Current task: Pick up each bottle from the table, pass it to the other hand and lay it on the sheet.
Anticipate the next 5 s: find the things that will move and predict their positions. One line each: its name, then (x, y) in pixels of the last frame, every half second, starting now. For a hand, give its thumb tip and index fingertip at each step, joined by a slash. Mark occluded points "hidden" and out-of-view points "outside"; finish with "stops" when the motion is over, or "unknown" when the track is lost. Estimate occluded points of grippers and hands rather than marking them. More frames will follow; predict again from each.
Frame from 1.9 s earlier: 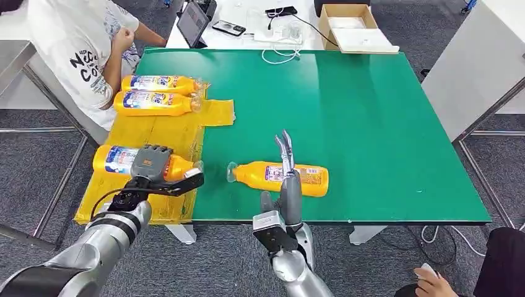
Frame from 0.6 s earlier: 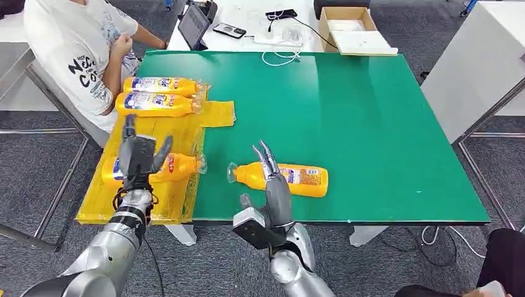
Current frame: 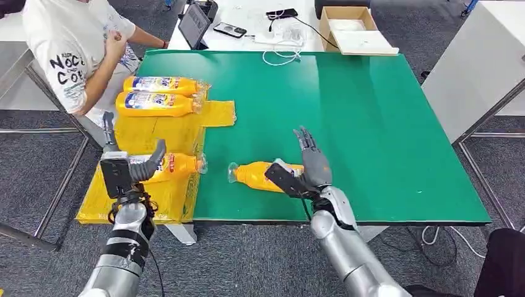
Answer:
orange juice bottle: (153, 167) (153, 167) (152, 152) (151, 137) (151, 126) stops
orange juice bottle: (280, 178) (280, 178) (280, 175) (280, 171) (281, 168) (282, 160) (298, 125) (331, 120) (292, 139) (248, 165) (225, 174)
left robot hand: (162, 140)/(109, 112) (169, 148)/(117, 120) (175, 151)/(127, 122) (181, 153)/(136, 124) (186, 156)/(144, 126) (192, 159)/(152, 129) (210, 167)/(179, 137) (225, 169)/(203, 134) (227, 179)/(226, 143) (228, 183)/(224, 147) (231, 186)/(227, 141)
right robot hand: (278, 161)/(296, 131) (285, 161)/(298, 141) (288, 167)/(298, 147) (291, 173)/(298, 152) (294, 177)/(298, 157) (294, 175)/(302, 152) (299, 161)/(327, 127) (319, 157)/(363, 125) (290, 175)/(323, 141) (255, 200)/(277, 163) (236, 208)/(251, 171)
human hand (person in white shirt) on the left: (117, 32)/(122, 35) (115, 156)/(110, 184) (117, 112)/(115, 131) (118, 67)/(120, 78) (122, 33)/(126, 37) (131, 38)/(137, 44) (131, 38)/(137, 43) (132, 37)/(137, 42) (134, 37)/(139, 42) (137, 39)/(142, 44) (138, 39)/(143, 44)

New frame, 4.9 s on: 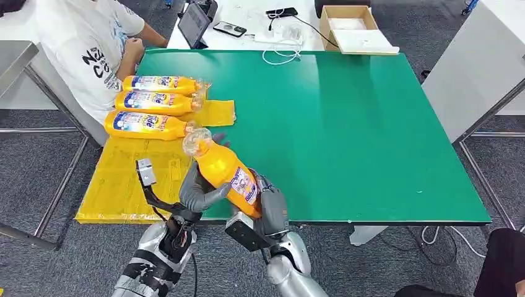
orange juice bottle: (226, 174) (224, 177) (222, 179) (221, 180) (218, 181) (206, 173) (187, 149) (171, 136) (162, 147) (155, 165) (152, 171)
left robot hand: (230, 185)/(226, 140) (236, 188)/(228, 143) (242, 191)/(229, 146) (245, 194)/(229, 149) (241, 194)/(228, 158) (227, 182)/(210, 159) (207, 157)/(170, 139) (190, 141)/(151, 122) (181, 153)/(155, 131) (173, 172)/(163, 146) (170, 180)/(167, 153)
right robot hand: (237, 208)/(252, 171) (232, 209)/(246, 173) (227, 210)/(241, 174) (226, 210)/(240, 176) (223, 211)/(238, 178) (216, 210)/(231, 174) (207, 207)/(223, 162) (225, 196)/(235, 146) (244, 193)/(255, 137) (261, 193)/(276, 131) (267, 193)/(283, 128)
human hand (person in dark clothes) on the right: outside outside outside outside outside outside outside (450, 294)/(432, 290) (450, 290)/(429, 286) (450, 284)/(425, 281) (458, 285)/(427, 280)

